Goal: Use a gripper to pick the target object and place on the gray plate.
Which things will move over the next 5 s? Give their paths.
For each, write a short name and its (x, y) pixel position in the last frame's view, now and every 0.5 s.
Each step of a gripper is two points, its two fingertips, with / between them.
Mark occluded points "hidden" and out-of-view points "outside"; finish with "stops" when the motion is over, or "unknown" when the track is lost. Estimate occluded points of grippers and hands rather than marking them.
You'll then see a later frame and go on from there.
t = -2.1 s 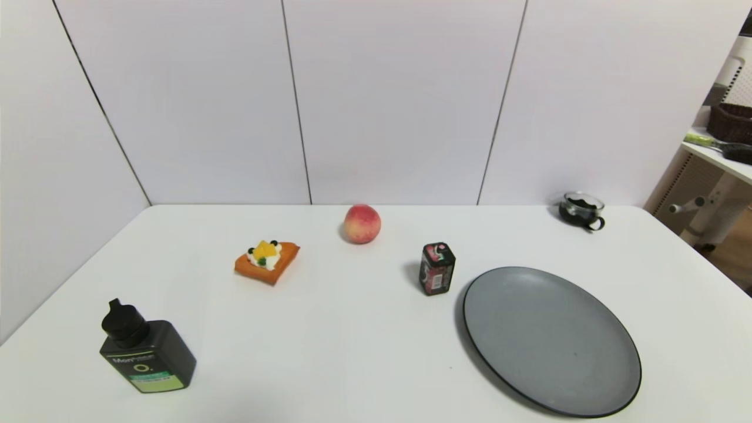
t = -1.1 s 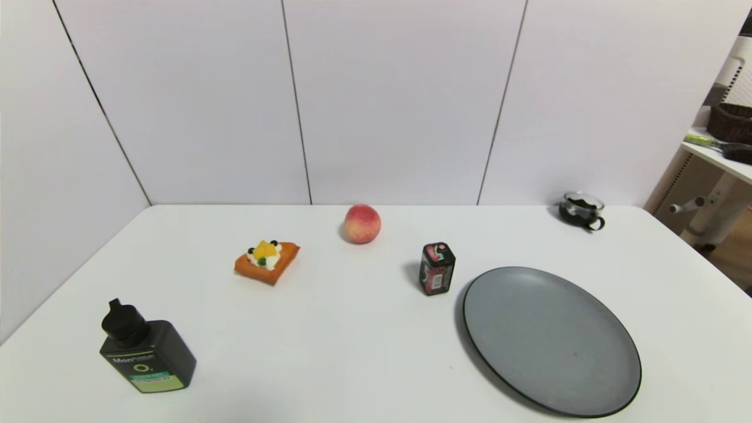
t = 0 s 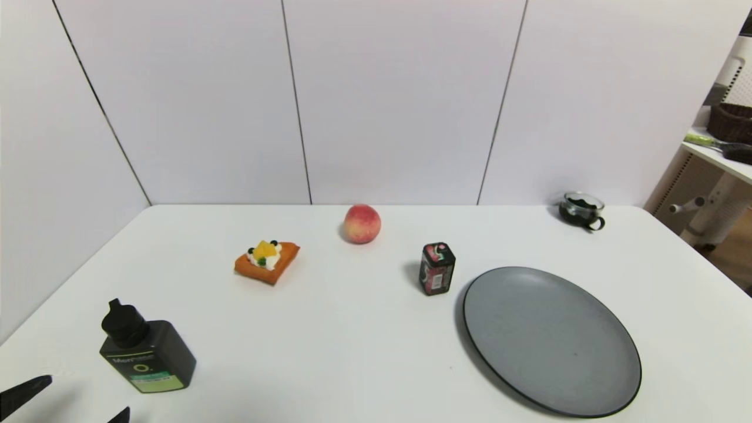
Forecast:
black pump bottle with green label: (148, 351) (148, 351) (148, 351) (148, 351) (148, 351) (148, 351) (141, 349) (145, 328) (154, 299) (207, 252) (313, 248)
black two-finger gripper: (52, 377)/(129, 407) (95, 361)/(165, 385) (116, 345)/(184, 363) (124, 334)/(191, 350) (128, 330)/(189, 344) (128, 328)/(188, 341) (128, 328)/(179, 337) (135, 308)/(183, 316) (145, 280)/(192, 288) (203, 240)/(245, 249) (313, 240)/(351, 252)

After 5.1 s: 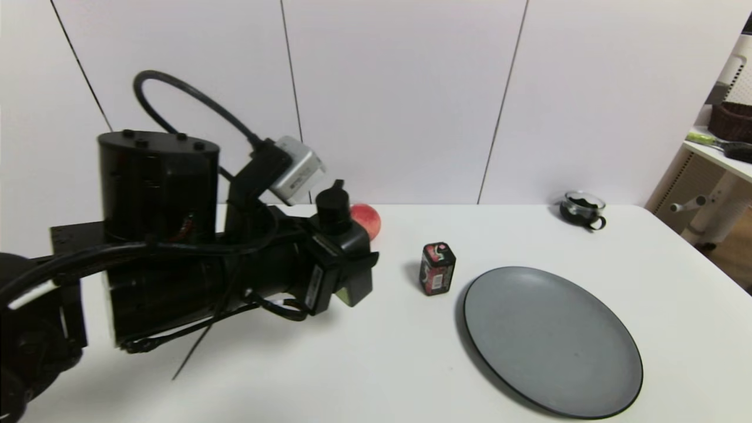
black pump bottle with green label: (341, 247) (436, 272) (531, 298) (569, 311) (569, 318) stops
black two-finger gripper: (342, 240)/(380, 253) (435, 262)/(475, 278) (528, 284)/(570, 304) (565, 297)/(608, 319) (564, 305)/(607, 328) (558, 306)/(610, 336) (541, 307)/(608, 347) (467, 303)/(534, 349) (293, 271)/(349, 324) (134, 301)/(204, 347) (1, 347)/(90, 383)

